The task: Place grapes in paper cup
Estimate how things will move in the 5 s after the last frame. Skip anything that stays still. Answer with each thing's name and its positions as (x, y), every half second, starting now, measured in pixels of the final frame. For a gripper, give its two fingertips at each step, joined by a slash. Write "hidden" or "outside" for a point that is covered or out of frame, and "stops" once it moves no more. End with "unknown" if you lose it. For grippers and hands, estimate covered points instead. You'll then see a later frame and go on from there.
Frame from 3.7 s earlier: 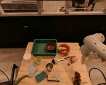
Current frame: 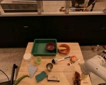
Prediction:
robot's right gripper: (82, 78)/(79, 64) (82, 79)/(78, 65) (82, 81)/(79, 67) (83, 81)/(78, 67) (83, 81)/(76, 68) (82, 82)/(75, 69) (82, 83)/(74, 70) (79, 80)/(75, 73) (78, 77)/(77, 76) (78, 77)/(77, 76) (78, 76)/(77, 75)

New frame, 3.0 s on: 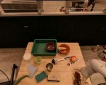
bunch of dark red grapes: (77, 79) (77, 79) (77, 79) (77, 78) (77, 77) (77, 76) (77, 75) (76, 74) (73, 73) (71, 71) (69, 70)
robot's right gripper: (82, 83)/(74, 70) (79, 80)/(75, 73) (78, 77)/(77, 76) (78, 77)/(77, 76) (78, 76)/(77, 75) (78, 75)/(77, 75) (79, 76)/(77, 72) (78, 73)/(77, 71) (76, 71)/(75, 70) (75, 70)/(74, 68) (74, 68)/(73, 67)

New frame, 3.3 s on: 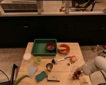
bunch of dark red grapes: (77, 75) (74, 73) (72, 72) (70, 70) (67, 69) (65, 68) (62, 66) (60, 65) (58, 63) (55, 62) (53, 60)
robot's right gripper: (78, 74)/(77, 72) (77, 72)/(76, 71) (76, 71)/(75, 69) (74, 69)/(73, 67) (71, 67)/(71, 66) (69, 65)/(68, 64) (65, 63)/(64, 61) (63, 61)/(62, 60) (60, 60)/(59, 58) (56, 58)/(55, 57) (54, 57)/(53, 56)

